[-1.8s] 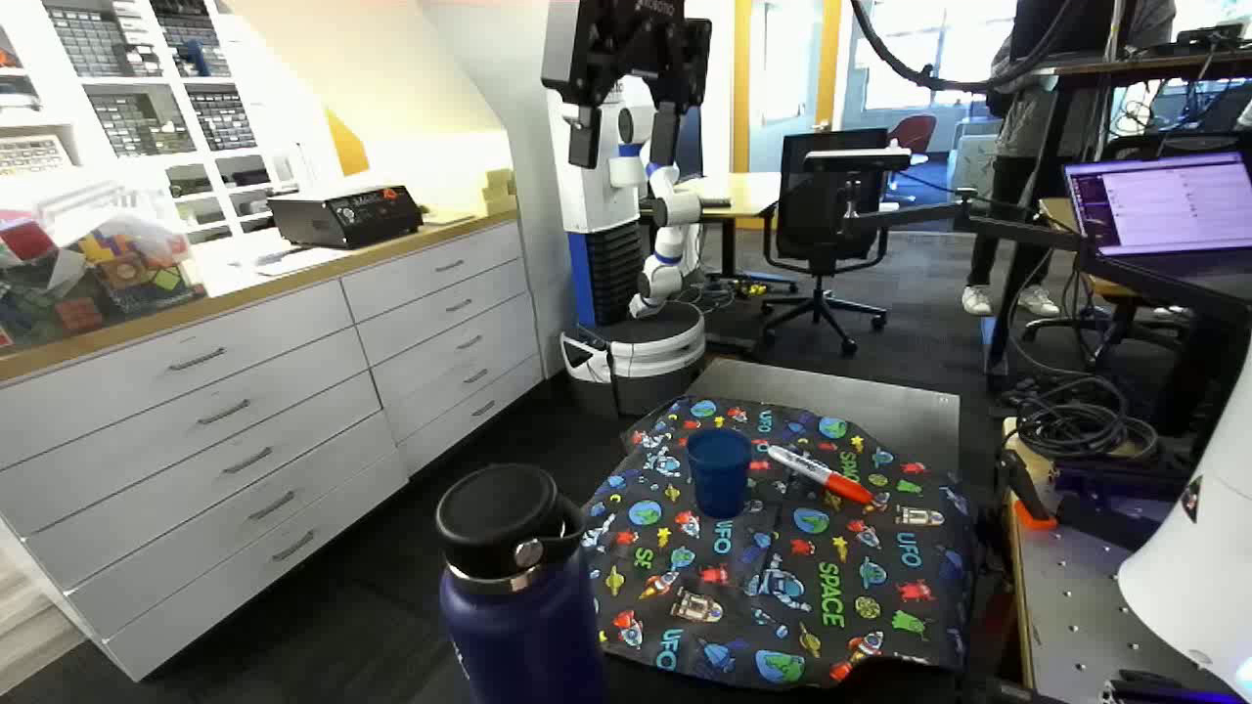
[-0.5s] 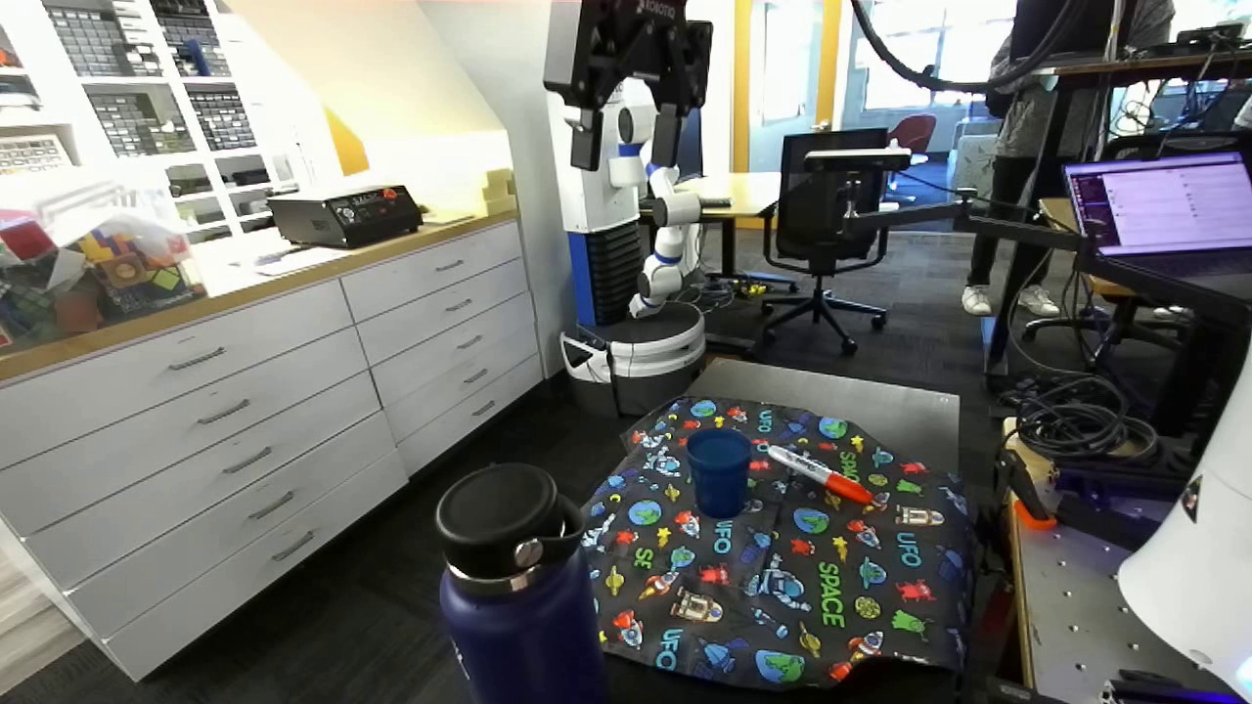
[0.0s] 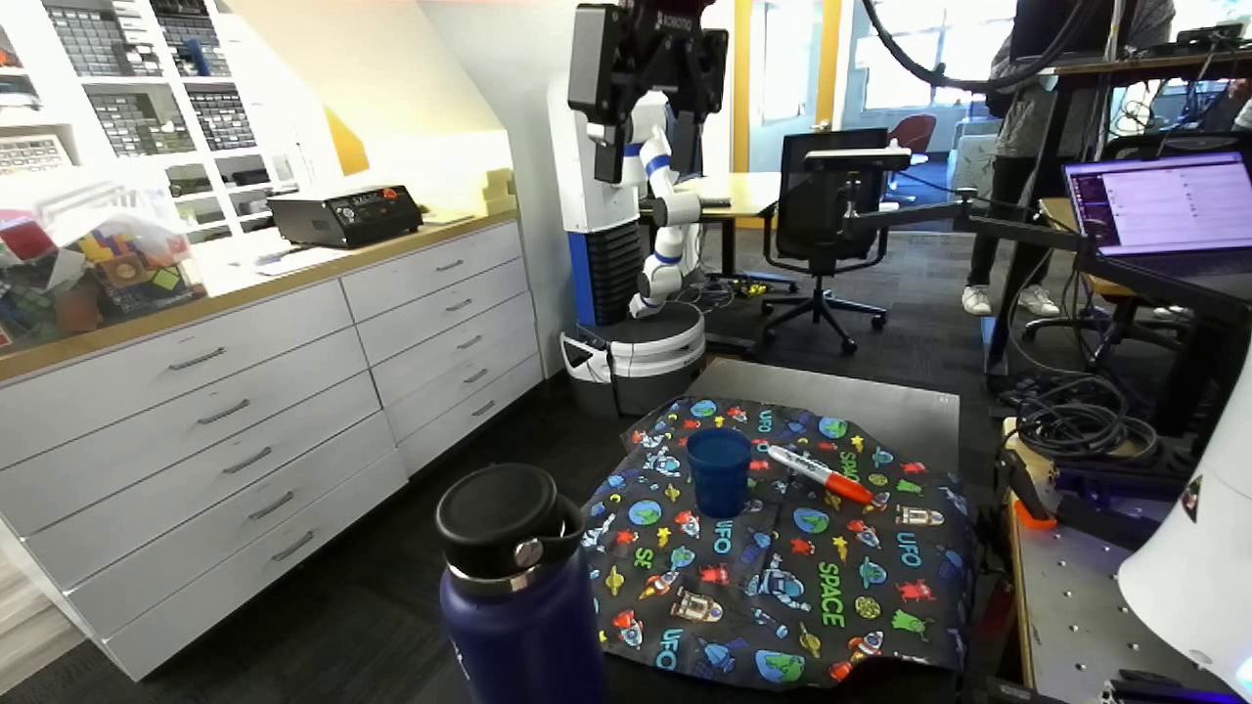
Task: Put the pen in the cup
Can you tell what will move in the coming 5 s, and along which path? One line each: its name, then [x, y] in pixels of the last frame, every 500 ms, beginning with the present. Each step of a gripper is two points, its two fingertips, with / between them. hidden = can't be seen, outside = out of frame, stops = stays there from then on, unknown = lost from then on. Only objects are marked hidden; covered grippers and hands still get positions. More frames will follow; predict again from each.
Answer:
black two-finger gripper: [608, 182]/[683, 170] [659, 190]/[729, 168] [712, 221]/[780, 192] [755, 242]/[822, 219] [797, 262]/[864, 246] [825, 279]/[890, 266] [823, 294]/[883, 274] [822, 312]/[883, 286] [823, 319]/[884, 290] [825, 326]/[884, 294] [829, 330]/[883, 297]

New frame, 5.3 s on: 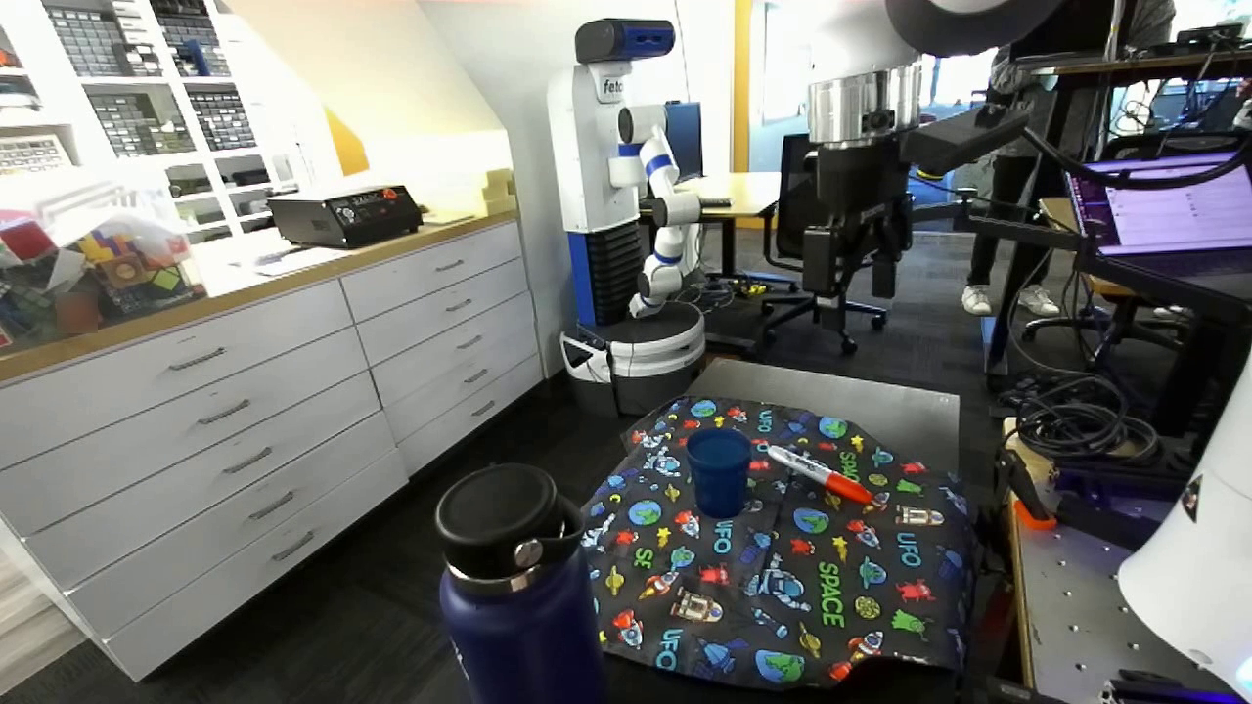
black two-finger gripper: [831, 330]/[882, 297] [824, 345]/[871, 314] [818, 365]/[865, 335] [813, 369]/[861, 338] [808, 370]/[857, 338] [808, 370]/[855, 338] [808, 370]/[855, 338] [809, 369]/[856, 338] [812, 366]/[860, 336] [818, 371]/[865, 342] [818, 393]/[861, 363]

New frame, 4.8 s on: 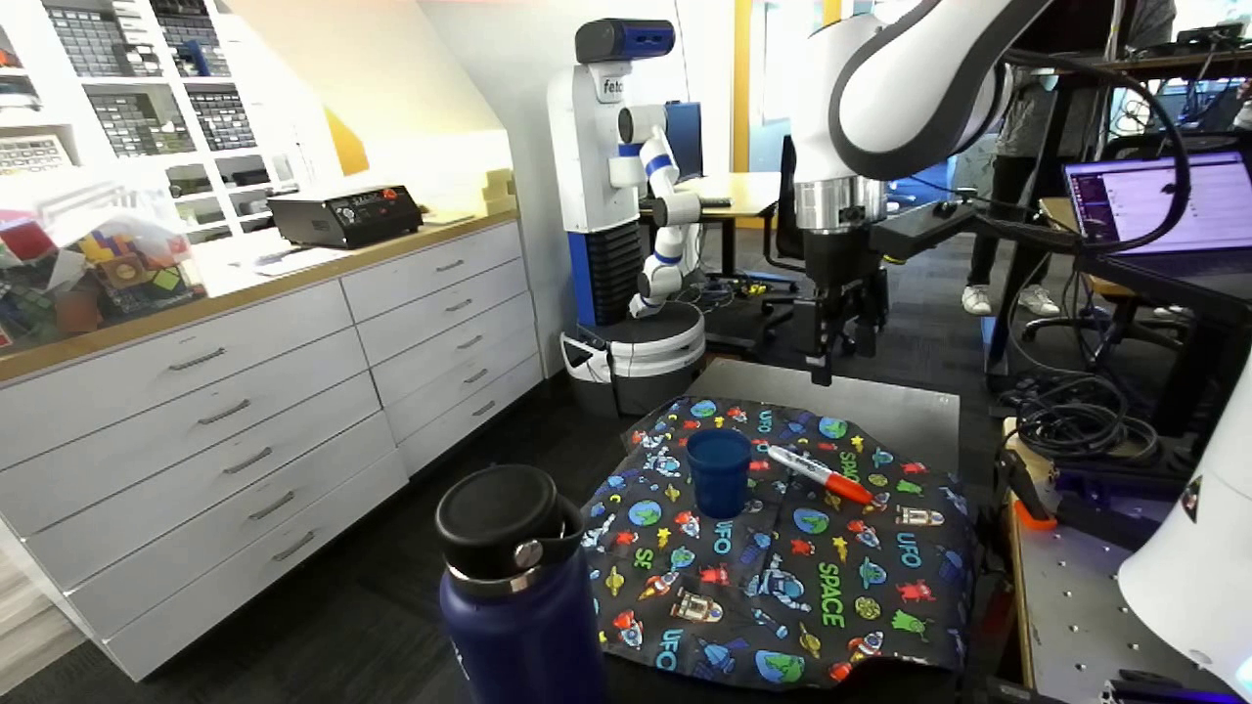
black two-finger gripper: [822, 385]/[865, 356] [813, 404]/[856, 375] [800, 422]/[843, 395] [790, 431]/[832, 402] [785, 440]/[826, 410] [788, 453]/[827, 422] [787, 463]/[826, 432] [785, 467]/[824, 435] [781, 472]/[819, 440] [776, 474]/[810, 444] [781, 472]/[805, 450]

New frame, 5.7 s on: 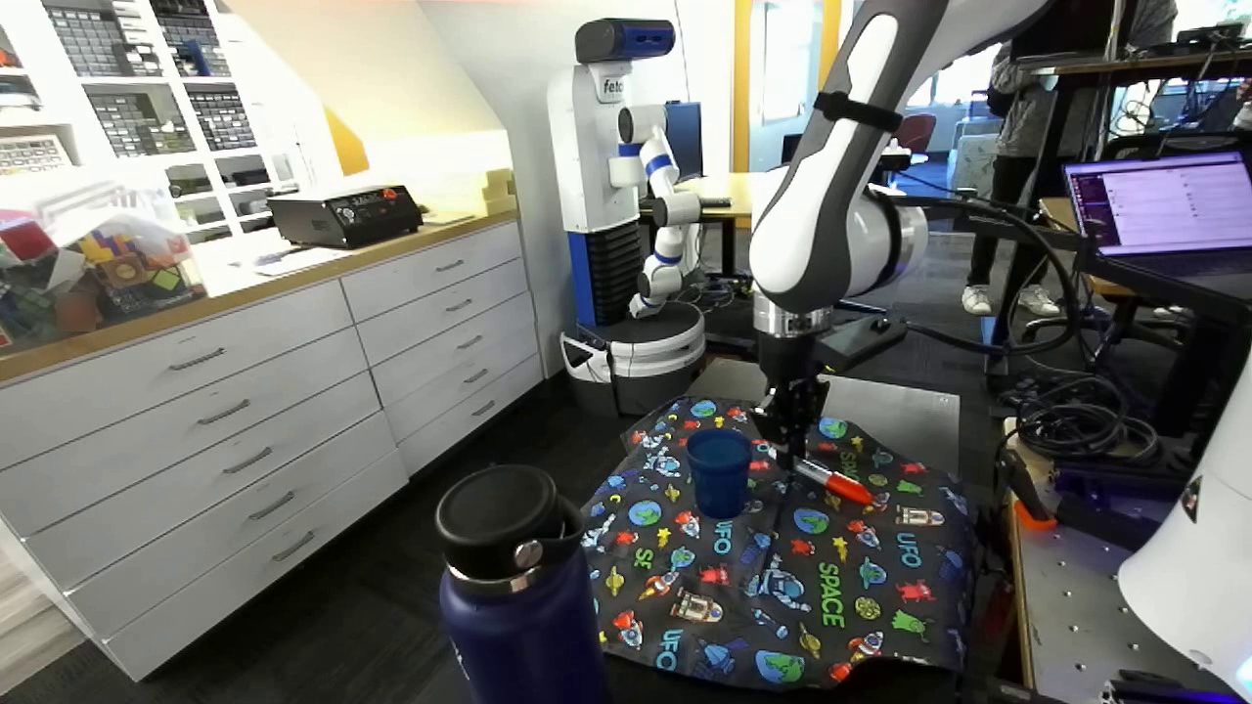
white marker with red cap: [820, 475] [818, 465] [816, 456] [804, 430] [791, 407] [778, 386] [764, 372] [751, 356] [745, 332] [741, 327] [727, 328]
black two-finger gripper: [786, 469]/[798, 458] [784, 460]/[795, 449] [782, 450]/[792, 440] [770, 422]/[780, 412] [758, 398]/[769, 389] [745, 376]/[756, 366] [732, 358]/[744, 350] [719, 340]/[731, 333] [714, 316]/[725, 308] [709, 307]/[721, 299] [696, 305]/[708, 298]

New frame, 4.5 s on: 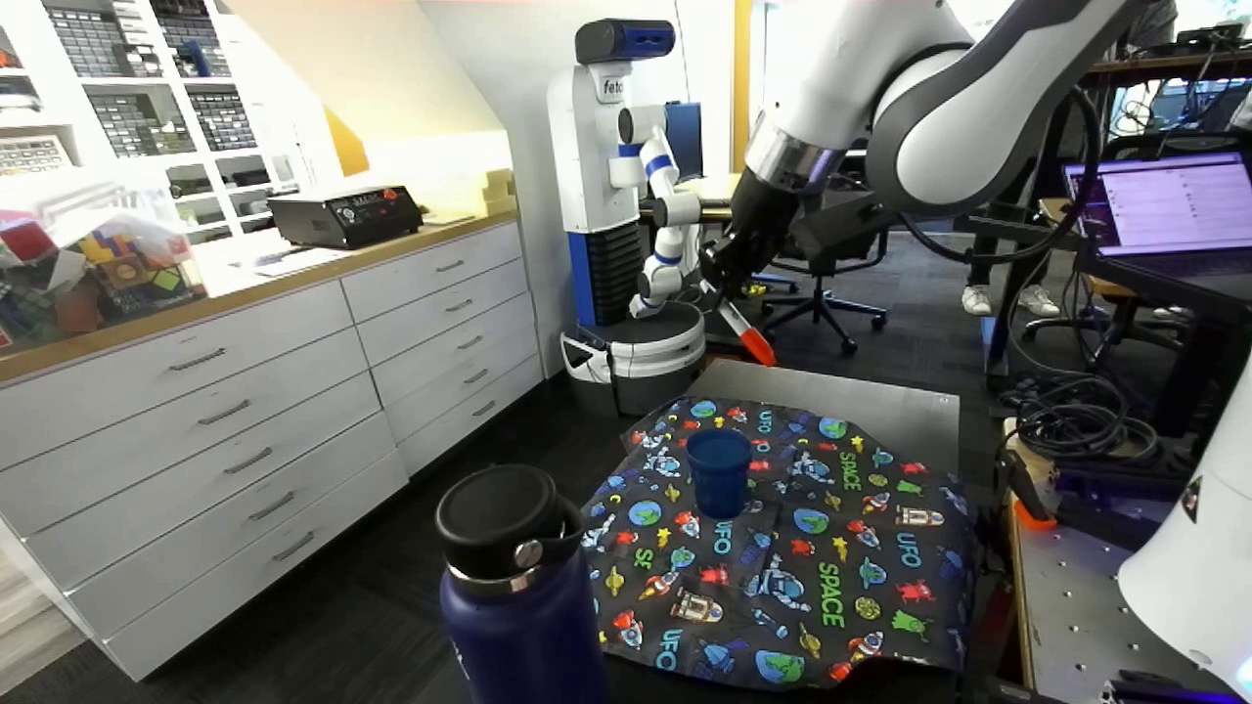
white marker with red cap: [741, 327] [728, 328] [720, 333] [714, 328] [712, 327] [713, 333] [715, 342] [711, 357] [710, 369] [710, 372] [702, 377]
black two-finger gripper: [710, 307]/[722, 299] [697, 306]/[709, 298] [690, 308]/[701, 300] [685, 301]/[696, 293] [683, 299]/[694, 291] [684, 303]/[696, 296] [686, 311]/[698, 305] [684, 325]/[696, 319] [683, 335]/[694, 329] [682, 339]/[694, 333] [676, 344]/[688, 338]

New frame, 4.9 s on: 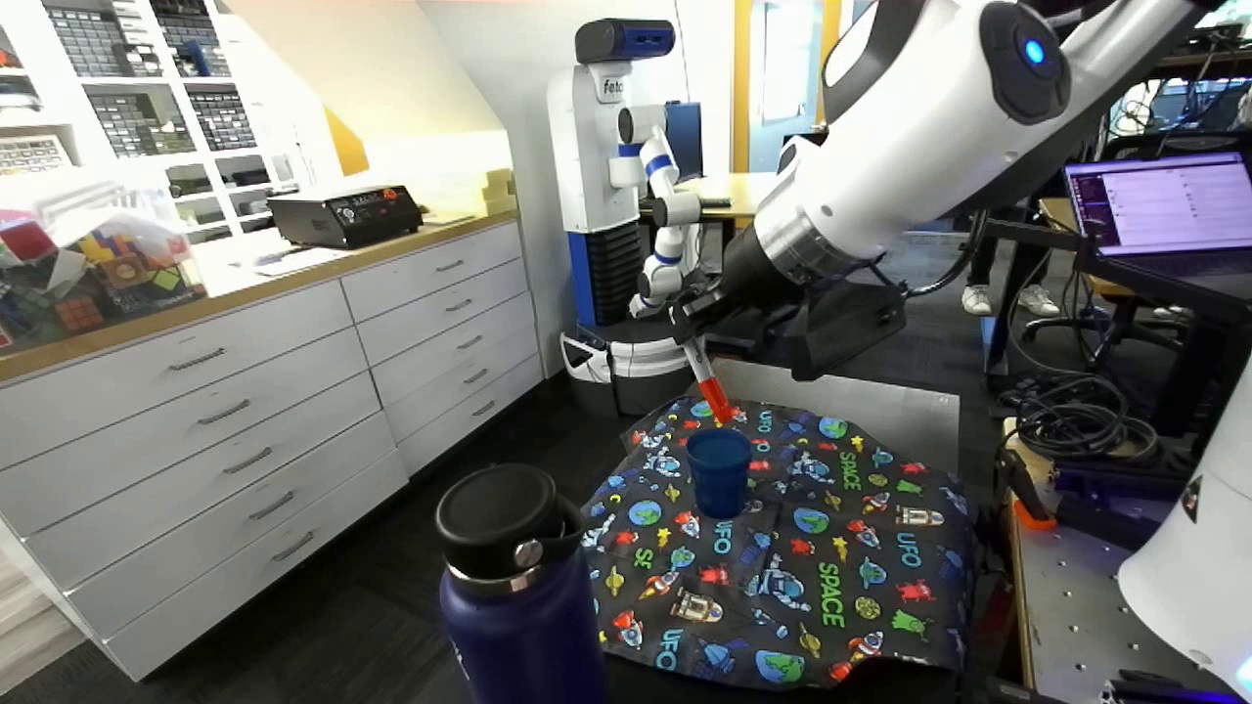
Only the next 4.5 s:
white marker with red cap: [704, 375] [686, 386] [687, 395] [690, 404] [697, 412] [708, 428] [706, 448] stops
black two-finger gripper: [679, 342]/[691, 336] [661, 355]/[672, 347] [663, 363]/[674, 356] [666, 372]/[678, 364] [673, 379]/[685, 371] [683, 391]/[697, 381] [678, 400]/[699, 382] [674, 395]/[704, 371] [671, 390]/[708, 360] [669, 387]/[710, 354]

